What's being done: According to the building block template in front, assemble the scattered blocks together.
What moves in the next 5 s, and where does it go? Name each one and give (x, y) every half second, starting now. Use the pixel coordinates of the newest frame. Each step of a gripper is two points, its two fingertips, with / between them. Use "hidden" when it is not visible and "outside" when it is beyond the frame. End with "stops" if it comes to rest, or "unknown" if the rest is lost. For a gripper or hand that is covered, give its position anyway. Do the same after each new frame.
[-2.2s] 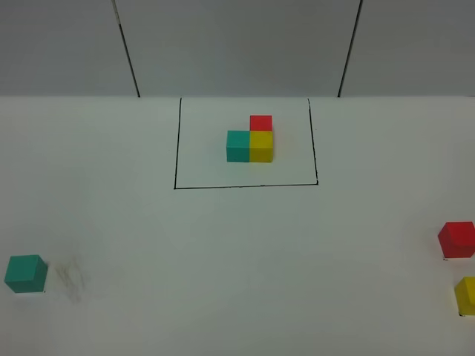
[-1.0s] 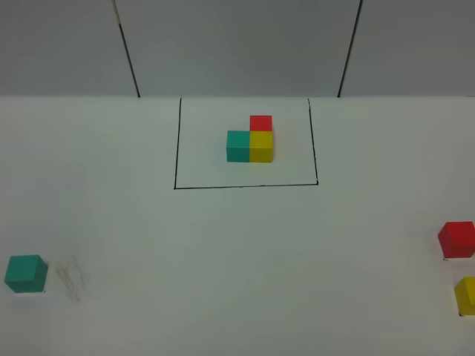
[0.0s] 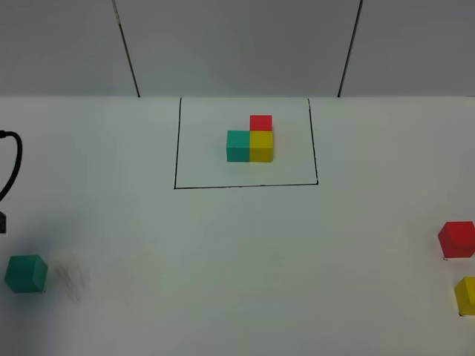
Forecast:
teal cube: (26, 274) (26, 274) (26, 274) (22, 276) (39, 251) (136, 238) hidden hidden hidden (244, 254) (244, 254)
left gripper: outside (0, 265)/(17, 258) (1, 275)/(35, 268) (2, 279)/(35, 272) (22, 250)/(54, 250) (130, 256)/(148, 242) (199, 271)/(210, 246) (230, 278)/(241, 250) (236, 281)/(248, 254) (242, 266)/(255, 241) (249, 206)/(263, 184)

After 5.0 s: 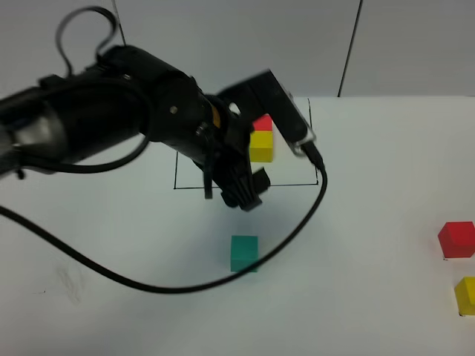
left gripper: (249, 206)/(263, 184) (72, 88)/(67, 56) outside outside outside outside outside outside outside outside outside

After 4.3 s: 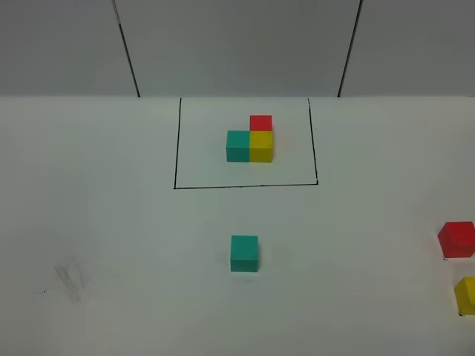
yellow cube: (473, 296) (473, 296) (473, 296) (473, 296) (473, 296) (472, 295) (442, 276) (413, 256) (376, 242) (321, 242) (296, 246)
right gripper: outside outside (442, 278)/(474, 278) (455, 291)/(474, 291) (451, 294)/(474, 294) (450, 292)/(474, 292) (428, 277)/(448, 269) (405, 262)/(423, 246) (374, 251)/(386, 228) (320, 255)/(325, 229) (296, 258)/(298, 233)

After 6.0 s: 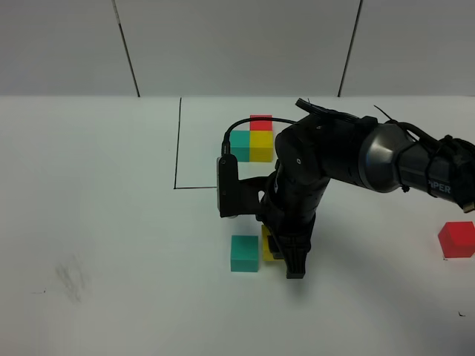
yellow cube: (276, 243) (272, 247) (271, 256) (266, 252) (269, 252) stops
right gripper: (277, 255)/(278, 230) (273, 259)/(274, 233) (272, 268)/(272, 243) (267, 264)/(268, 238) (269, 264)/(271, 238) (293, 253)/(306, 228) (324, 239)/(352, 214) (355, 224)/(398, 201) (379, 227)/(427, 209) (400, 236)/(449, 225) (421, 245)/(471, 241)

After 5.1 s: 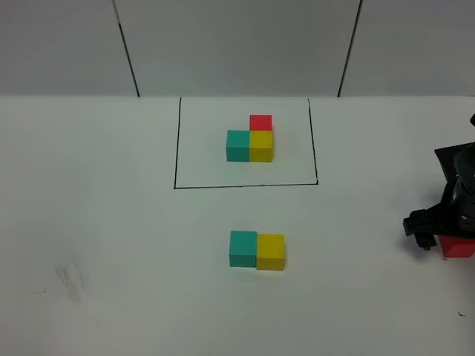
red cube: (459, 240) (459, 221) (432, 194) (331, 177) (283, 194) (278, 208) (277, 213) (275, 217) (276, 221) (275, 230) (272, 232)
right gripper: (425, 247)/(474, 244) (436, 228)/(474, 224) (419, 200)/(449, 197) (316, 179)/(351, 179) (265, 196)/(301, 195) (261, 211)/(295, 211) (260, 216)/(293, 216) (259, 220)/(292, 220) (260, 224)/(292, 224) (259, 233)/(291, 233) (255, 234)/(288, 237)

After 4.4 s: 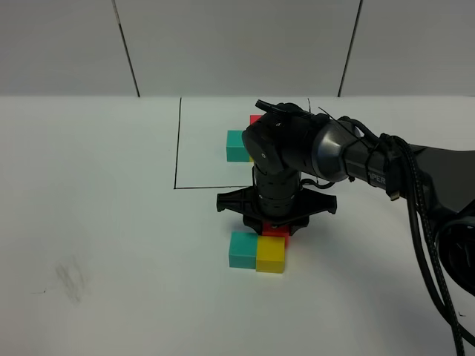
right gripper: (259, 233)/(292, 233) (255, 234)/(288, 237) (251, 232)/(284, 235) (251, 232)/(284, 234) (245, 224)/(287, 223) (246, 180)/(312, 168) outside outside outside outside outside

